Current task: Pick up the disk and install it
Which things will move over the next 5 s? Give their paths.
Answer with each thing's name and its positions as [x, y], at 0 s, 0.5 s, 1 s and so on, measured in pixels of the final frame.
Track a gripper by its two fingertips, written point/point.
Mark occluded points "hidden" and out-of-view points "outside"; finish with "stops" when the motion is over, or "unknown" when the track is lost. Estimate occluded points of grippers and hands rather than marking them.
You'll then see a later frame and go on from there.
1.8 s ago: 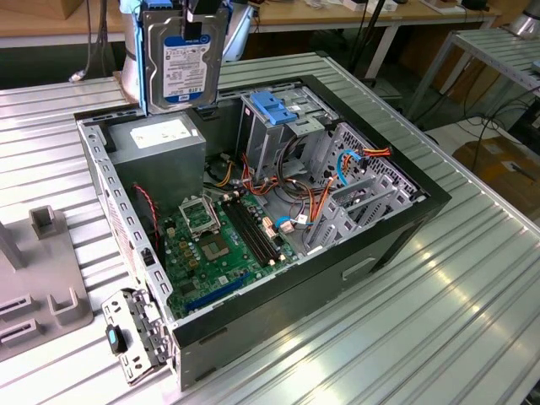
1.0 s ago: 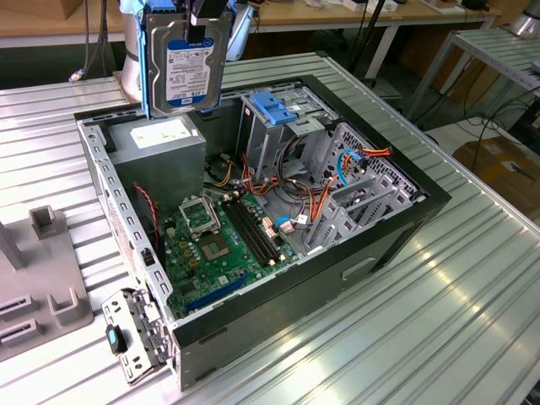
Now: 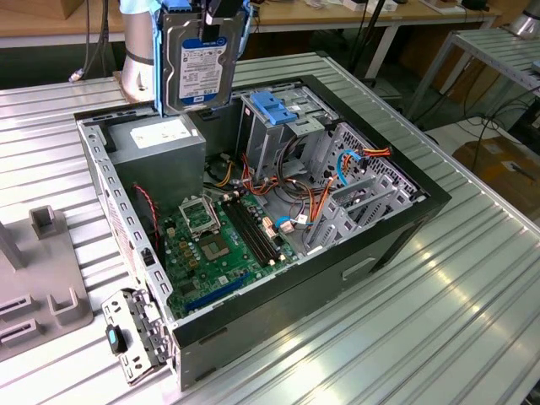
hard disk in blue caddy: [200, 59] [209, 57] [221, 56] [232, 55] [239, 54] [245, 53] [251, 53] [257, 52] [260, 51] stops
gripper: [200, 28]/[208, 40] [210, 27]/[218, 39] [222, 26]/[231, 38] [233, 25]/[241, 37] [241, 25]/[250, 36] [248, 24]/[257, 36] [255, 24]/[264, 35] [259, 23]/[268, 35] [262, 23]/[271, 34] stops

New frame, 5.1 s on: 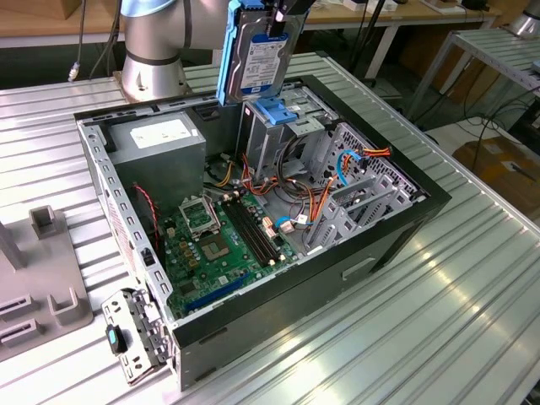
hard disk in blue caddy: [262, 51] [268, 51] [274, 51] [281, 50] [287, 50] [291, 51] [293, 53] [295, 56] [297, 58] [300, 60] [303, 62]
gripper: [264, 23]/[273, 34] [270, 22]/[279, 34] [282, 22]/[291, 33] [290, 21]/[299, 32] [294, 21]/[303, 32] [294, 21]/[303, 32] [294, 21]/[304, 32] [295, 21]/[304, 32] [299, 26]/[309, 36] [306, 32]/[316, 41] [309, 34]/[319, 43]

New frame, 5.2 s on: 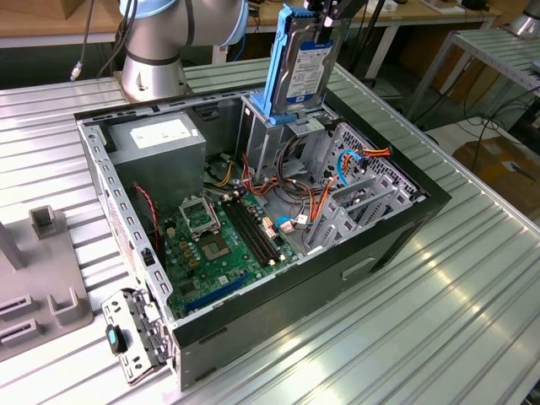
hard disk in blue caddy: [305, 62] [305, 61] [306, 60] [308, 61] [309, 62] [310, 64] [312, 66] [314, 68] stops
gripper: [309, 31]/[320, 41] [310, 28]/[320, 38] [311, 29]/[321, 38] [313, 31]/[324, 40] [314, 31]/[324, 41] [316, 33]/[326, 42] [318, 35]/[329, 44] [320, 36]/[331, 46] stops

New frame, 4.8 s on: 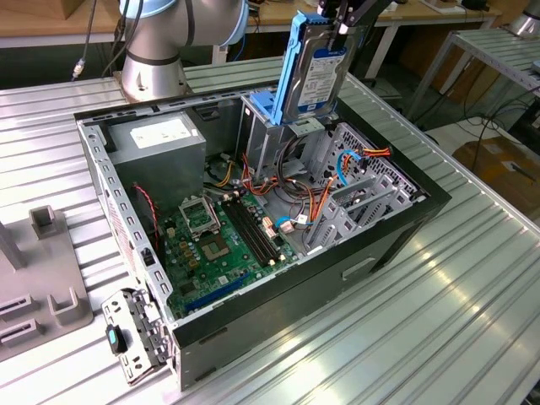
hard disk in blue caddy: [316, 70] [316, 70] [319, 72] [321, 74] [323, 77] [324, 78] [326, 79] [327, 81] stops
gripper: [323, 38]/[334, 48] [323, 39]/[334, 49] [325, 41]/[337, 51] [328, 42]/[339, 52] [329, 44]/[341, 54] [331, 46]/[343, 56] [333, 47]/[345, 57] [334, 48]/[346, 58] stops

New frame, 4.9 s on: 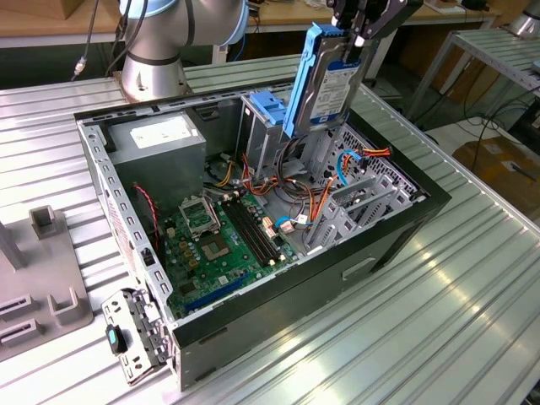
hard disk in blue caddy: [330, 83] [332, 85] [334, 86] [334, 86] [335, 87] [336, 88] [337, 89] [338, 90] stops
gripper: [337, 50]/[349, 60] [340, 52]/[352, 63] [341, 53]/[353, 64] [341, 54]/[353, 64] [341, 54]/[354, 64] [342, 54]/[355, 65] [344, 56]/[357, 67] [346, 57]/[358, 68] stops

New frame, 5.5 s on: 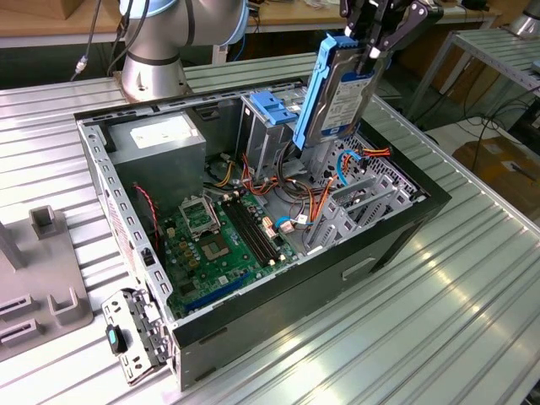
hard disk in blue caddy: [342, 94] [344, 96] [347, 98] [349, 100] [351, 101] [351, 102] [352, 103] [353, 104] [355, 104] stops
gripper: [350, 60]/[362, 71] [352, 62]/[365, 73] [355, 65]/[368, 76] [357, 66]/[370, 78] [359, 68]/[372, 79] [360, 68]/[372, 80] [360, 69]/[373, 80] [362, 70]/[375, 82] [363, 70]/[376, 81] [365, 68]/[378, 79] [368, 70]/[381, 81]

